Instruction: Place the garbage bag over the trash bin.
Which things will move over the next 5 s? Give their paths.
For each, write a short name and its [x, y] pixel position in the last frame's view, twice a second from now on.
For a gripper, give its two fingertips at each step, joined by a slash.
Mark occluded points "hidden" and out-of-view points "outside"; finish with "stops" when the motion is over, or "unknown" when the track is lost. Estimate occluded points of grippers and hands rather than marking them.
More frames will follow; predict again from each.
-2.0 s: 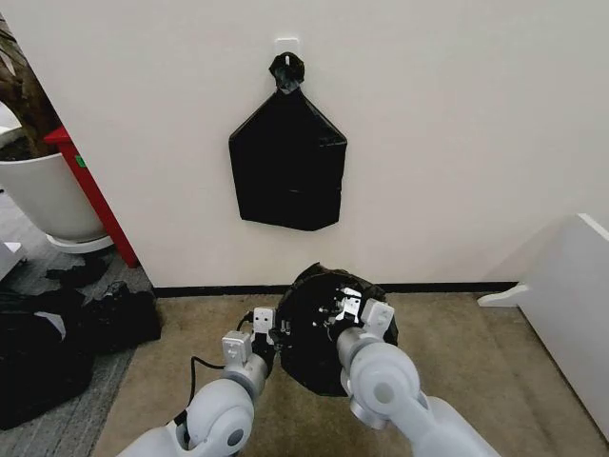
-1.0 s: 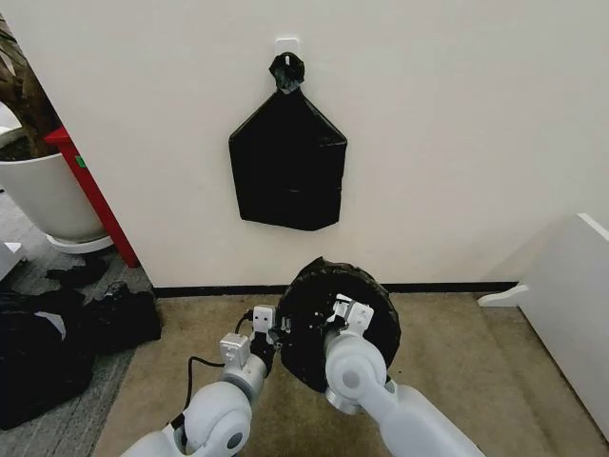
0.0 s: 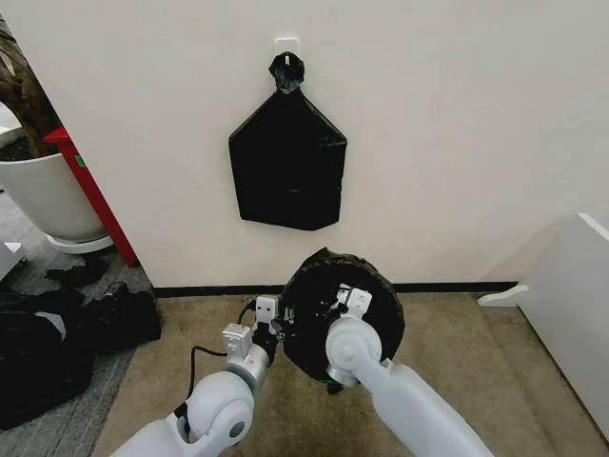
robot's right gripper: [327, 302]/[327, 302] [336, 299]/[335, 299] [323, 308]/[323, 308] [319, 304]/[319, 304] [337, 305]/[337, 304] [334, 303]/[334, 303] [339, 303]/[338, 303] [327, 288]/[327, 288] [320, 288]/[320, 287] [319, 288]/[319, 287] [311, 303]/[311, 303]

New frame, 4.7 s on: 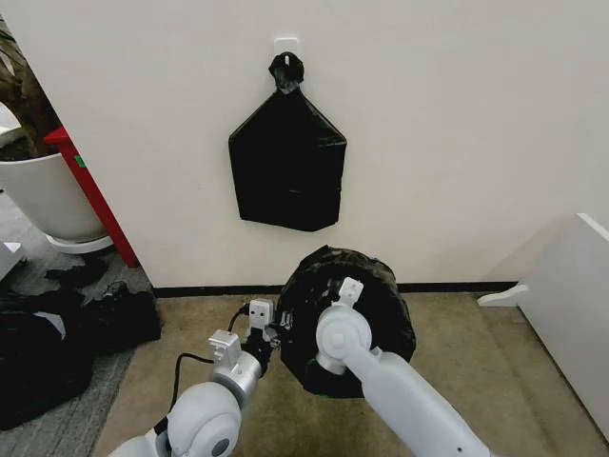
black garbage bag: [344, 324] [337, 319] [331, 314] [324, 312] [316, 310] [313, 334] [316, 346] [322, 350] stops
green trash bin: [340, 336] [335, 332] [330, 328] [325, 325] [319, 323] [313, 348] [316, 360] [322, 362] stops
robot's left gripper: [294, 299]/[294, 299] [292, 293]/[292, 293] [285, 293]/[285, 294] [275, 294]/[275, 294] [272, 302]/[272, 302] [268, 335]/[268, 335] [270, 337]/[270, 337] [277, 345]/[277, 345] [279, 347]/[279, 347] [272, 344]/[288, 340] [244, 347]/[279, 338]
robot's right gripper: [317, 289]/[317, 289] [316, 311]/[316, 311] [313, 300]/[313, 300] [310, 303]/[309, 303] [351, 262]/[350, 262] [445, 266]/[426, 265] [470, 284]/[431, 281] [467, 282]/[427, 279] [460, 279]/[421, 275] [461, 278]/[422, 274] [455, 278]/[417, 273]

